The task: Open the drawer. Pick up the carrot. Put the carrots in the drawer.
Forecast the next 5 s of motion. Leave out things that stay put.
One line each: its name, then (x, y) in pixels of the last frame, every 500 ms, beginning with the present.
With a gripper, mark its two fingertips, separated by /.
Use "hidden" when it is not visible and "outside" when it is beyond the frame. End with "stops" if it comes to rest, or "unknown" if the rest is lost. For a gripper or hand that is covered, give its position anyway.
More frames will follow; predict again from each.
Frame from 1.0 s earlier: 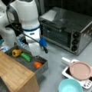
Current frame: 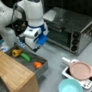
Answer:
gray drawer: (28, 60) (28, 60) (28, 60) (28, 60) (28, 60) (28, 60) (28, 60) (28, 60) (27, 61) (25, 62) (23, 64)
yellow bell pepper: (17, 53) (17, 53) (17, 53) (17, 53) (17, 53) (17, 53) (17, 53) (17, 53) (15, 54) (14, 55) (11, 56)
green cucumber: (26, 57) (26, 57) (26, 57) (26, 57) (26, 57) (26, 57) (26, 57) (26, 57) (25, 58) (23, 59) (20, 61)
orange carrot: (38, 65) (38, 65) (38, 65) (38, 65) (38, 65) (38, 65) (38, 65) (38, 65) (36, 66) (35, 67) (32, 70)
gripper: (36, 50)/(42, 43) (37, 48)/(45, 41) (39, 49)/(47, 42) (39, 50)/(47, 43) (39, 51)/(47, 44) (38, 49)/(45, 43) (36, 50)/(44, 44) (35, 53)/(43, 46) (33, 54)/(41, 48) (30, 56)/(39, 50) (26, 57)/(35, 51)

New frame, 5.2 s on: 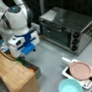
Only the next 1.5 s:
gripper: (25, 58)/(34, 51) (23, 59)/(32, 52) (26, 56)/(35, 49) (31, 52)/(39, 45)

